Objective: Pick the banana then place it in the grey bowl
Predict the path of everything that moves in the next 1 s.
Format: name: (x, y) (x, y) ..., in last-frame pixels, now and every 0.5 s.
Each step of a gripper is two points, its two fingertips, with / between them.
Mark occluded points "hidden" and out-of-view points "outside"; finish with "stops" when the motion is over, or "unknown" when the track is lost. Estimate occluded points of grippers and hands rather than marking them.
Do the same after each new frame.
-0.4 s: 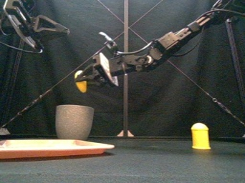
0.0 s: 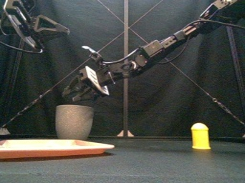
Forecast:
left gripper: (69, 31)/(69, 33) (68, 34)/(67, 36) (66, 39)/(65, 41)
right gripper: (63, 95)/(73, 100) (79, 88)/(88, 94) (116, 46)/(118, 59)

